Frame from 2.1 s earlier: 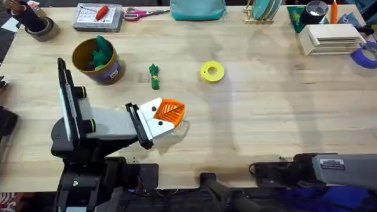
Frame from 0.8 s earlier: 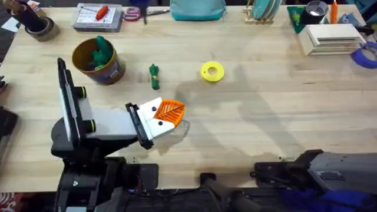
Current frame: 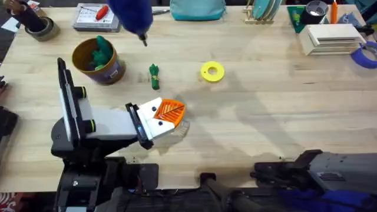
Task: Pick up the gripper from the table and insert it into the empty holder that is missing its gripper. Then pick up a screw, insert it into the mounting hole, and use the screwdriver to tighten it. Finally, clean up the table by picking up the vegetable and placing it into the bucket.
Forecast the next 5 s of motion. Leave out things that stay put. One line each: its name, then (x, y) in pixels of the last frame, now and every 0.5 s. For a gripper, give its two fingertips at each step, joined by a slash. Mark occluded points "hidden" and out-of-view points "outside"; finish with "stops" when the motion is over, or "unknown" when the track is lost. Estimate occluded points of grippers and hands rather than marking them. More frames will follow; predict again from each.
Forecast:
blue electric screwdriver: (130, 11) (128, 12) (128, 14) (129, 19) (128, 23) (122, 30) (118, 36) (115, 42) (115, 47) (116, 50) (116, 51)
small metal screwdriver bit: (144, 42) (145, 48) (147, 59) (153, 79) (154, 86) (151, 91) hidden hidden hidden hidden hidden
right gripper: outside outside outside outside outside (90, 8)/(100, 1) (91, 22)/(100, 5) (92, 37)/(99, 10) (97, 49)/(102, 17) (105, 59)/(108, 25) (106, 61)/(109, 27)

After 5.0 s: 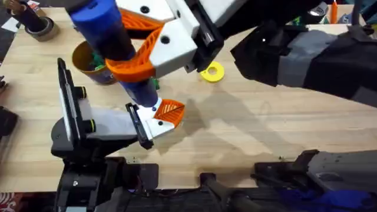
blue electric screwdriver: (116, 51) (119, 55) (121, 57) (121, 58) (121, 59) (121, 59) (121, 59) (121, 58) (122, 59) stops
right gripper: (106, 61)/(109, 27) (110, 66)/(113, 32) (112, 69)/(115, 35) (112, 69)/(115, 35) (111, 70)/(114, 37) (111, 70)/(114, 38) (111, 69)/(114, 38) (110, 67)/(114, 37) (111, 68)/(115, 38) (113, 69)/(116, 38) (114, 64)/(118, 36)

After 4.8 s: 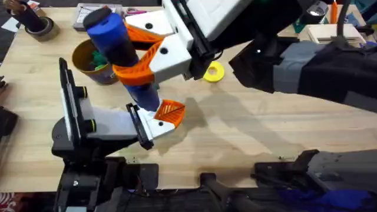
blue electric screwdriver: (123, 59) (127, 56) (127, 58) (119, 49) (105, 21) (112, 19) (137, 23) (181, 11) (222, 15) (260, 39) (275, 62)
small metal screwdriver bit: hidden hidden hidden hidden (153, 107) (153, 107) (153, 107) (153, 107) (153, 106) (151, 104) (147, 100)
left gripper: (184, 105)/(185, 107) (184, 105)/(185, 107) (184, 105)/(185, 107) (184, 105)/(185, 106) (184, 104)/(184, 106) (184, 104)/(184, 106) (184, 104)/(184, 106) (184, 104)/(184, 106) (183, 103)/(184, 105) (181, 101)/(183, 103) (178, 96)/(183, 102)
right gripper: (113, 67)/(116, 37) (115, 60)/(121, 34) (117, 63)/(121, 36) (106, 54)/(111, 26) (72, 1)/(85, 0) outside (82, 2)/(94, 0) outside outside (242, 47)/(246, 26) (256, 60)/(260, 45)

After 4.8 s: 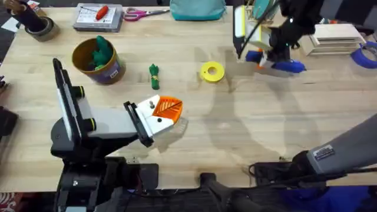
green toy asparagus bundle: (154, 77) (154, 77) (154, 77) (154, 77) (154, 77) (154, 77) (154, 77) (155, 77) (155, 77) (154, 70) (127, 50)
small metal screwdriver bit: (151, 104) (141, 93) (130, 82) (78, 60) hidden hidden hidden hidden hidden (150, 77) (150, 77)
left gripper: (181, 101)/(183, 103) (172, 88)/(184, 101) (163, 74)/(185, 99) (119, 48)/(158, 66) (94, 50)/(142, 55) (105, 65)/(150, 65) (128, 71)/(163, 70) (146, 78)/(167, 76) (151, 81)/(159, 81) (151, 75)/(158, 74) (124, 57)/(133, 56)
right gripper: (259, 68)/(262, 54) (252, 48)/(256, 32) (245, 29)/(250, 11) outside (279, 35)/(282, 22) (283, 49)/(284, 37) (287, 59)/(287, 48) stops

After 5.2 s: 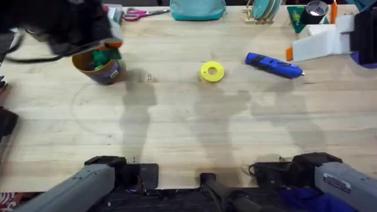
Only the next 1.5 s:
green toy asparagus bundle: (111, 40) (70, 32) (66, 43) (91, 61)
left gripper: (107, 48)/(117, 47) (67, 42)/(77, 41) (66, 51)/(77, 49) (68, 67)/(101, 56)

